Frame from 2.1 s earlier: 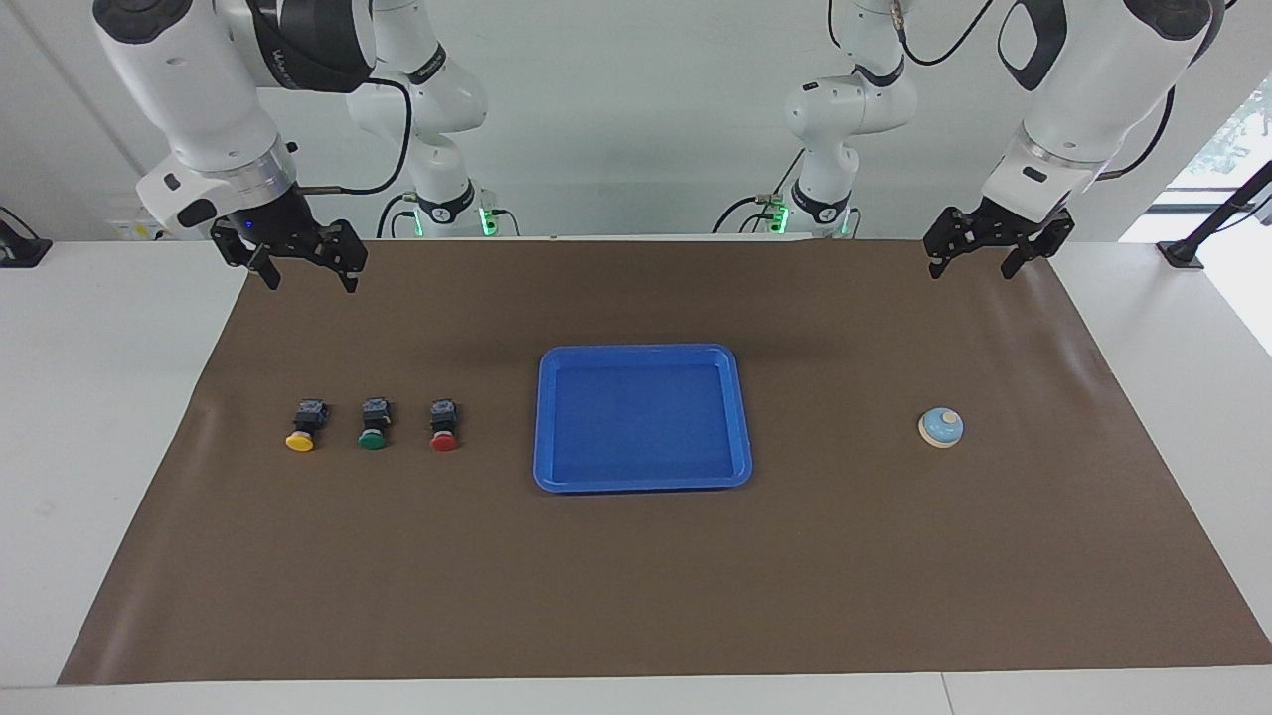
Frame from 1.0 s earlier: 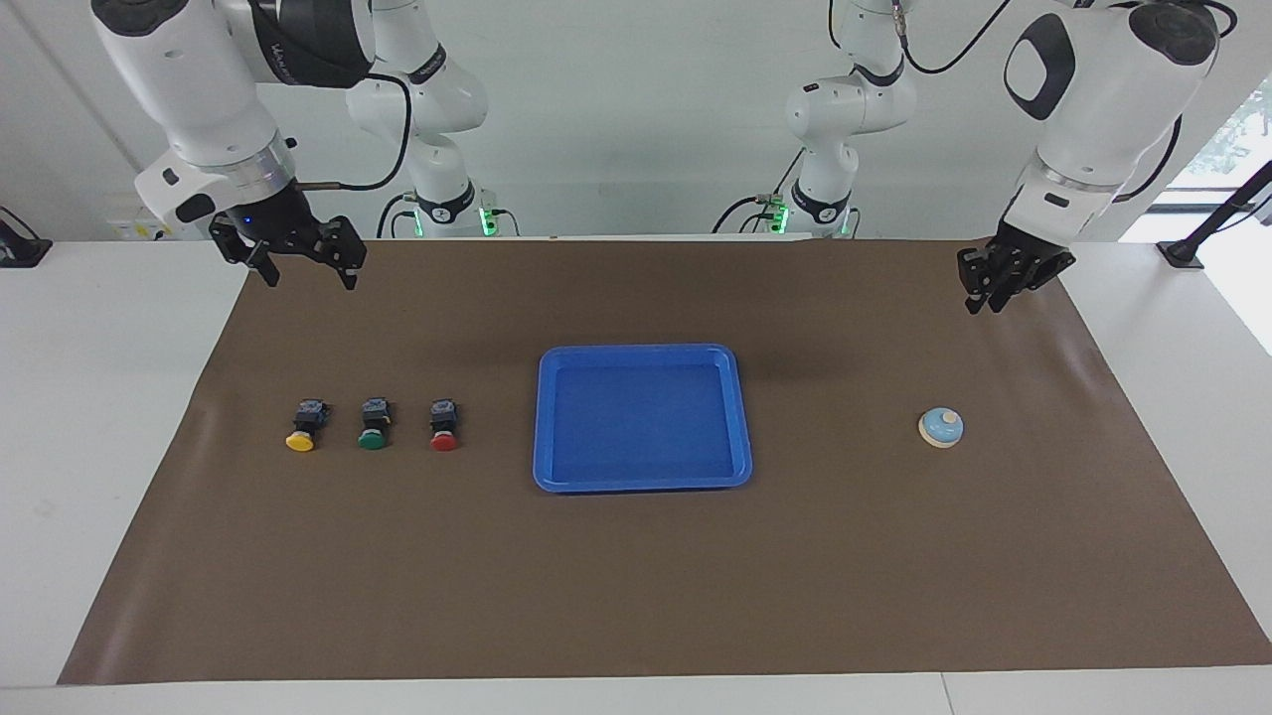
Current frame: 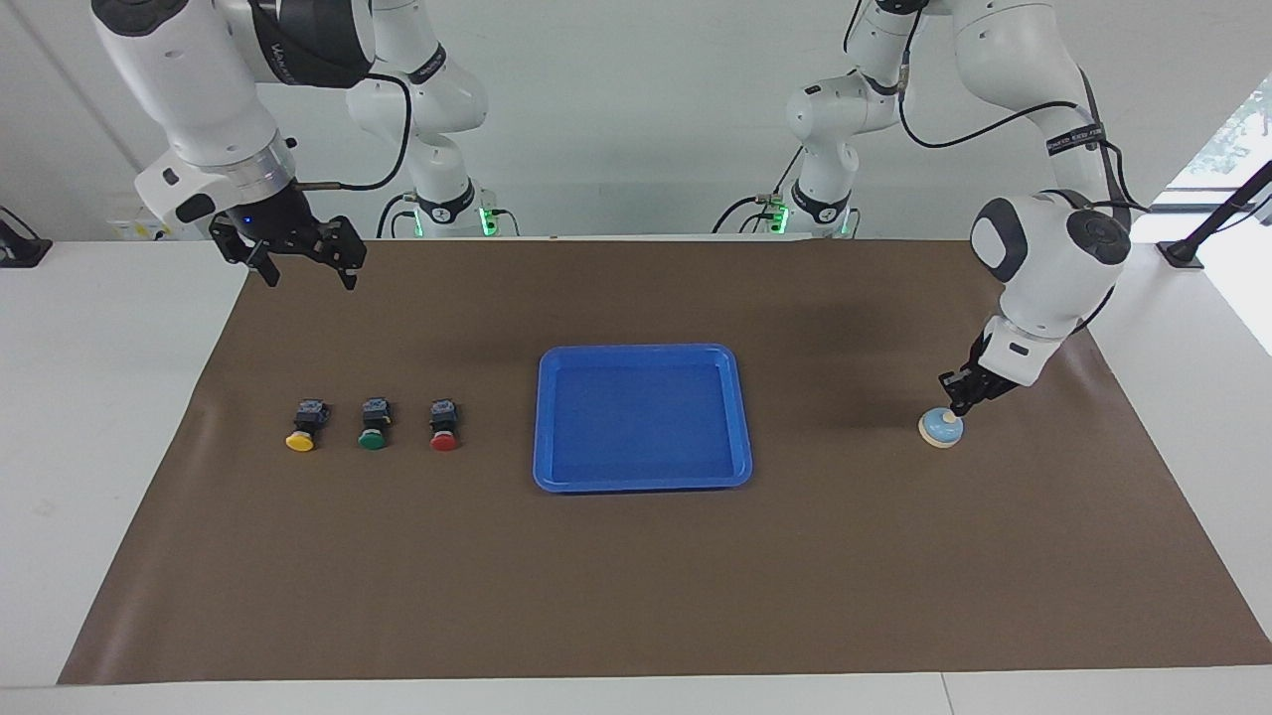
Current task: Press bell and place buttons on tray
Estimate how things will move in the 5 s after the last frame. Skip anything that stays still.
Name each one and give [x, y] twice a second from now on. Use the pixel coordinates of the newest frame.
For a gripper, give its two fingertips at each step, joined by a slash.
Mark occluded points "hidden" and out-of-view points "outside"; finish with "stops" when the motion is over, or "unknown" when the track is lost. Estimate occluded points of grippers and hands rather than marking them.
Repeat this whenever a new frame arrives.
robot's left gripper: [964, 410]/[964, 410] [965, 412]/[966, 412] [955, 416]/[956, 416] [967, 412]/[968, 411] [989, 358]/[1030, 352] [983, 290]/[1042, 281] [966, 275]/[1025, 268] [963, 277]/[1024, 271] [963, 278]/[1024, 272] [965, 271]/[1028, 265] [967, 267]/[1030, 262]
robot's right gripper: [276, 280]/[348, 283] [276, 280]/[348, 283] [276, 280]/[348, 283] [275, 280]/[347, 283] [246, 301]/[318, 305] [236, 360]/[300, 365] [253, 393]/[314, 395] [264, 399]/[322, 398] [270, 404]/[326, 403] [277, 418]/[332, 418] [295, 425]/[325, 425]

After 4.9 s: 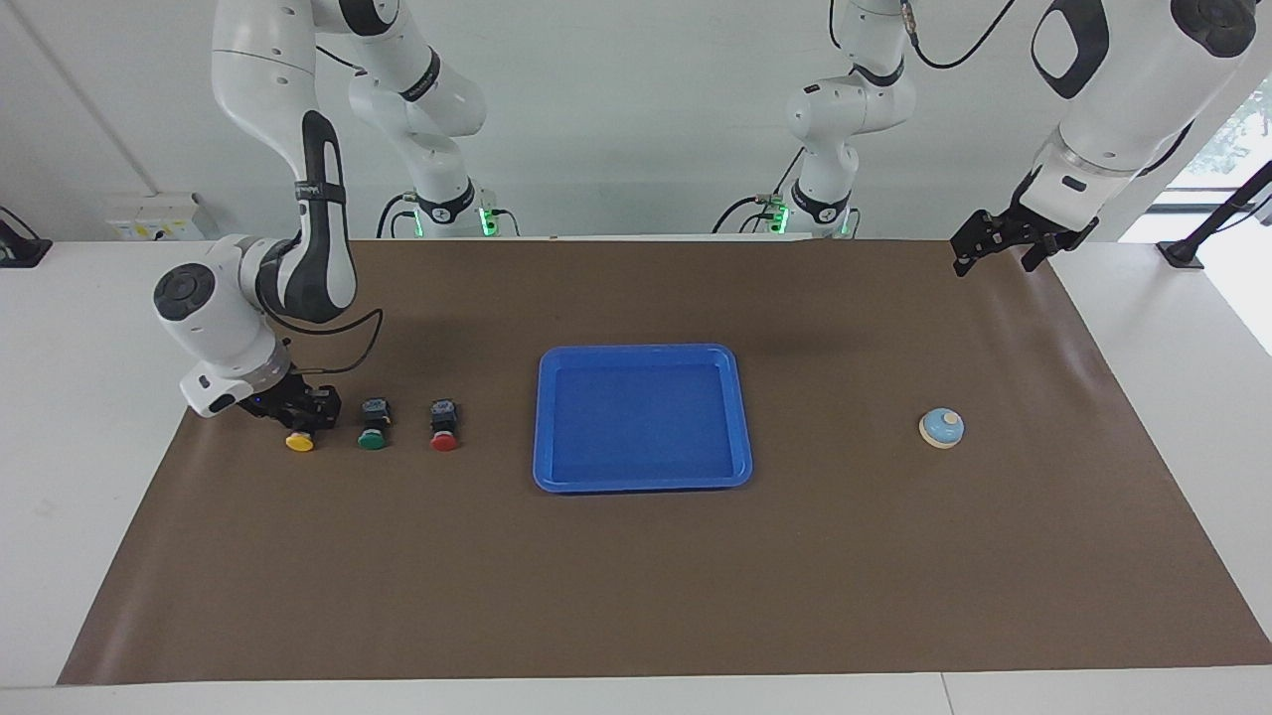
yellow push button: [306, 425] [327, 427] [406, 422] [509, 417] [572, 414] stops
robot's right gripper: [289, 423]/[329, 424] [301, 427]/[328, 426] [432, 411]/[460, 413] [551, 409]/[576, 414] [565, 409]/[589, 411] [563, 411]/[587, 411] [562, 413]/[586, 413] [508, 398]/[565, 399] [328, 412]/[388, 411] [328, 418]/[387, 415] [339, 416]/[395, 412]

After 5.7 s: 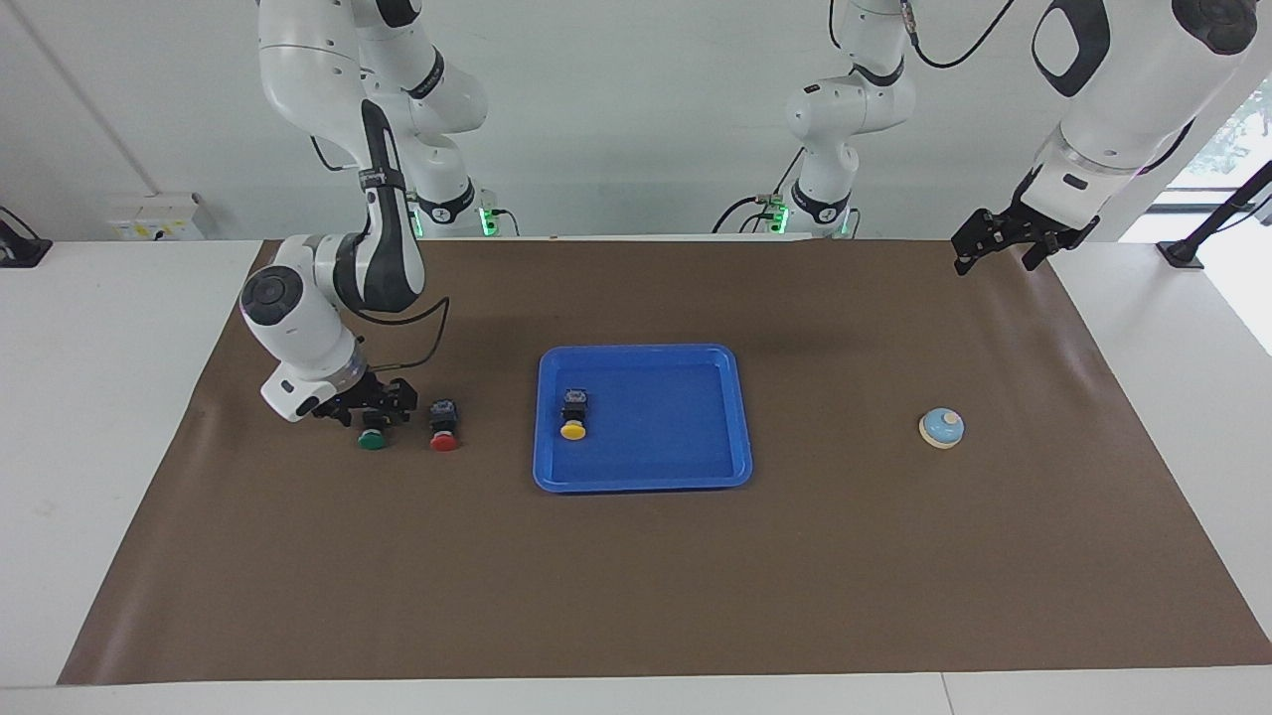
green push button: [374, 423] [374, 423] [415, 423] [479, 422] [614, 409] [627, 415] stops
robot's right gripper: [349, 422]/[404, 418] [357, 423]/[401, 419] [365, 431]/[390, 427] [471, 421]/[498, 418] [604, 409]/[630, 409] [614, 415]/[639, 416] [611, 411]/[650, 411] [509, 416]/[568, 414] [406, 429]/[465, 427] stops

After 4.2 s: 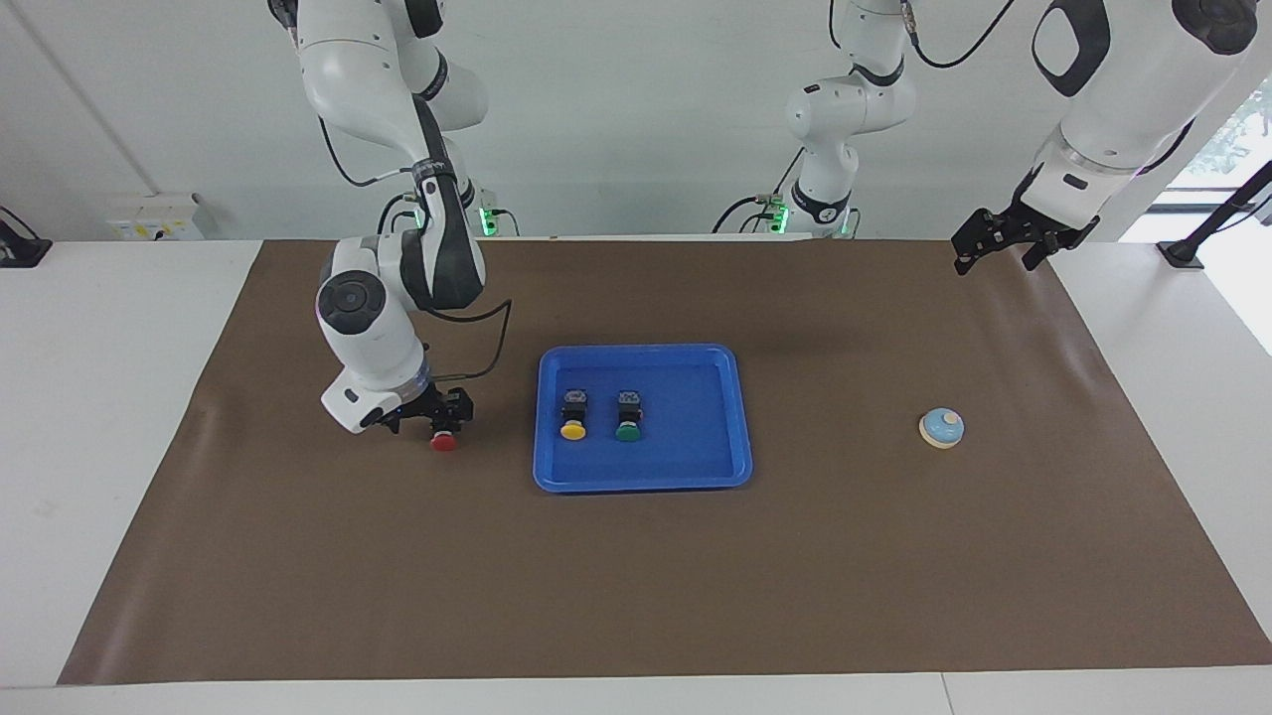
red push button: [443, 425] [443, 425] [443, 425] [453, 427] [513, 418] [656, 401] [691, 398] [681, 408] stops
robot's right gripper: [398, 428]/[455, 426] [408, 423]/[464, 421] [414, 422]/[468, 421] [437, 421]/[464, 421] [501, 411]/[527, 410] [644, 396]/[669, 398] [680, 392]/[703, 394] [669, 404]/[691, 405] [655, 405]/[695, 406] [546, 403]/[610, 401] [364, 345]/[438, 340]

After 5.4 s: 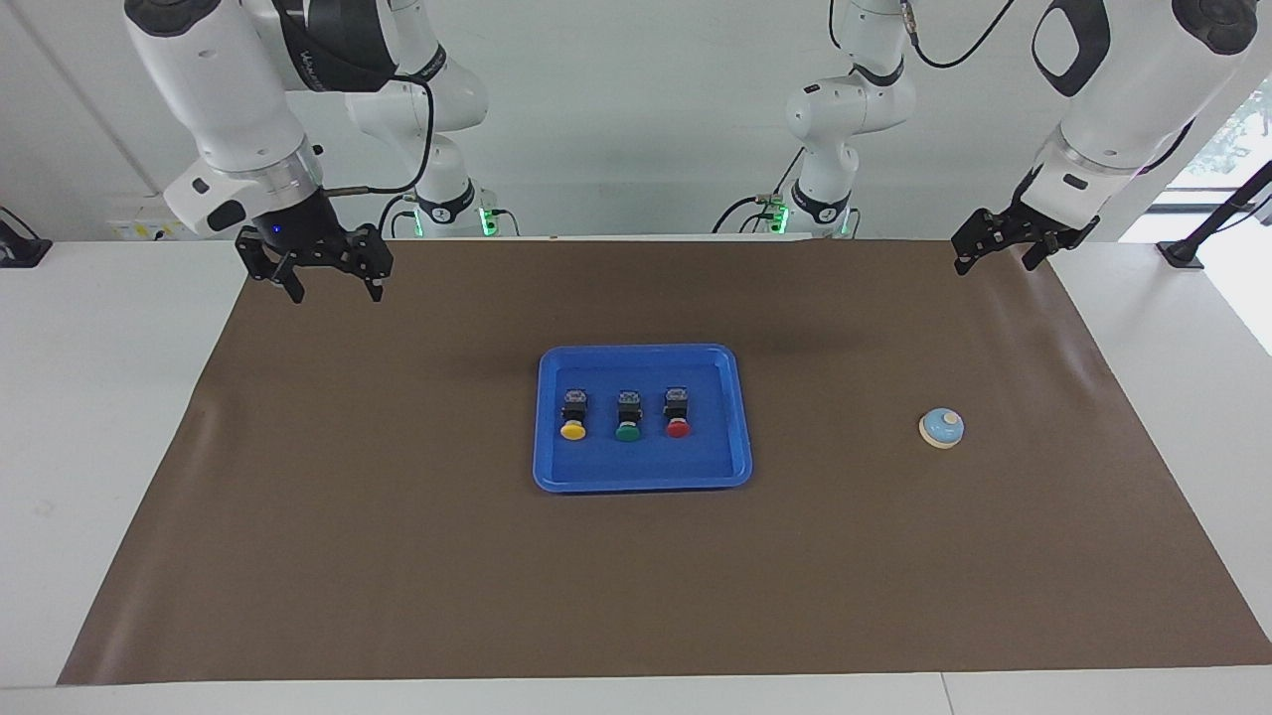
robot's left gripper: [968, 267]/[1030, 261] [968, 267]/[1030, 261] [968, 267]/[1030, 261] [968, 267]/[1030, 261] [968, 267]/[1030, 261] [968, 267]/[1030, 261] [966, 266]/[1028, 260] [973, 308]/[990, 306] [958, 395]/[959, 395] [963, 416]/[963, 416] [958, 420]/[958, 420]
robot's right gripper: [300, 296]/[374, 295] [247, 288]/[317, 293] stops

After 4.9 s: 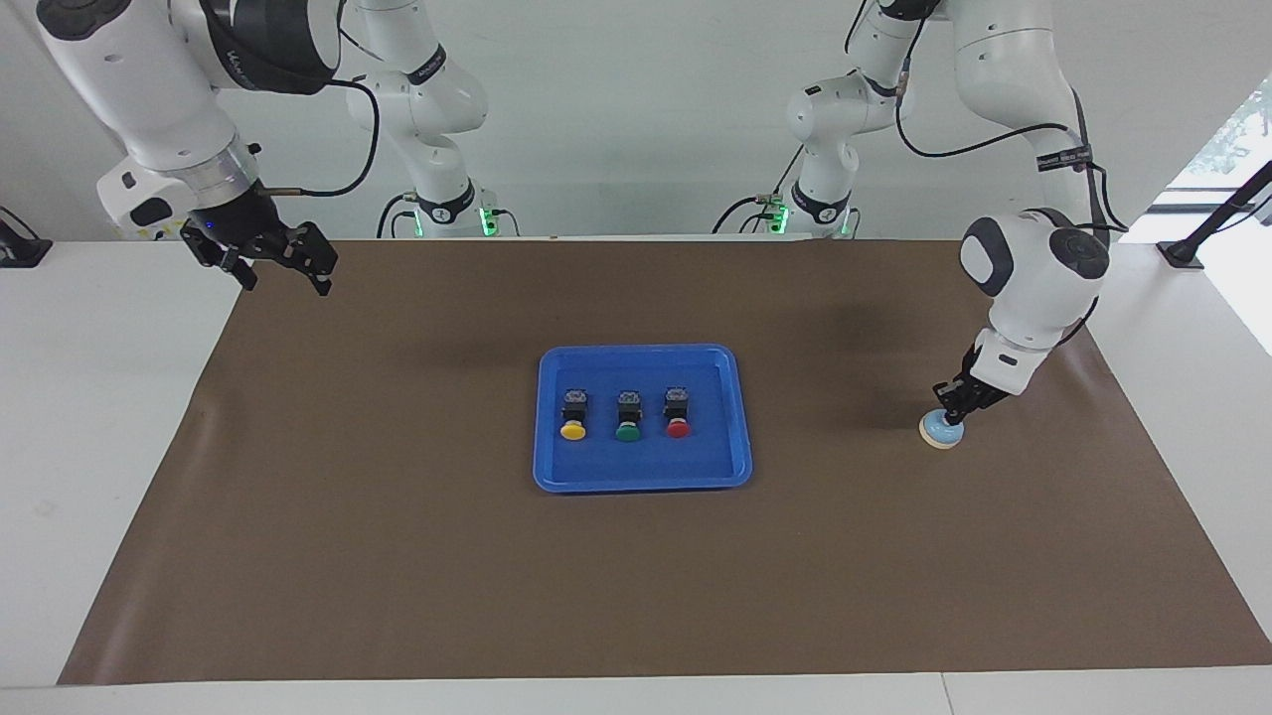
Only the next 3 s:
robot's left gripper: [958, 420]/[958, 420] [960, 410]/[973, 408] [959, 325]/[1017, 317] [962, 267]/[1023, 261] [965, 261]/[1029, 256] [964, 263]/[1028, 258] [956, 269]/[1020, 265]

